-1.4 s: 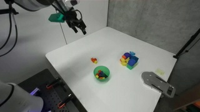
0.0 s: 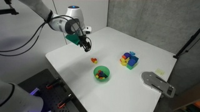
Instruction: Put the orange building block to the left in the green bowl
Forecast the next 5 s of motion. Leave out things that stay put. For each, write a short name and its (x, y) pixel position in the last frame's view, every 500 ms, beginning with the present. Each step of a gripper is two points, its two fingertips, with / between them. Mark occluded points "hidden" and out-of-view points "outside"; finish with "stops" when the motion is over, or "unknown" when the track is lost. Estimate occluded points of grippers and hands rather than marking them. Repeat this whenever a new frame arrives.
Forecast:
orange building block: (93, 60) (93, 60) (93, 60) (93, 60) (93, 60) (93, 60) (93, 59) (94, 56) (97, 54) (99, 59) (101, 68)
gripper: (88, 51)/(82, 47) (90, 55)/(84, 51) (91, 59)/(86, 55) (92, 62)/(88, 57) (92, 62)/(89, 58) (93, 61)/(89, 57) (93, 60)/(91, 57) (94, 57)/(93, 56) (96, 54)/(95, 53) (102, 60)/(101, 58) (105, 69)/(103, 68)

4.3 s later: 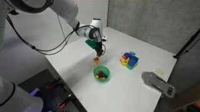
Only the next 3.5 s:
orange building block: (99, 55) (100, 64) (101, 72) (102, 75) (102, 78) stops
gripper: (99, 56)/(98, 55) (105, 65)/(103, 64) (103, 73)/(102, 71) (103, 75)/(100, 70) (106, 69)/(101, 63) (104, 58)/(98, 53) (98, 47)/(90, 42) (90, 36)/(82, 31)

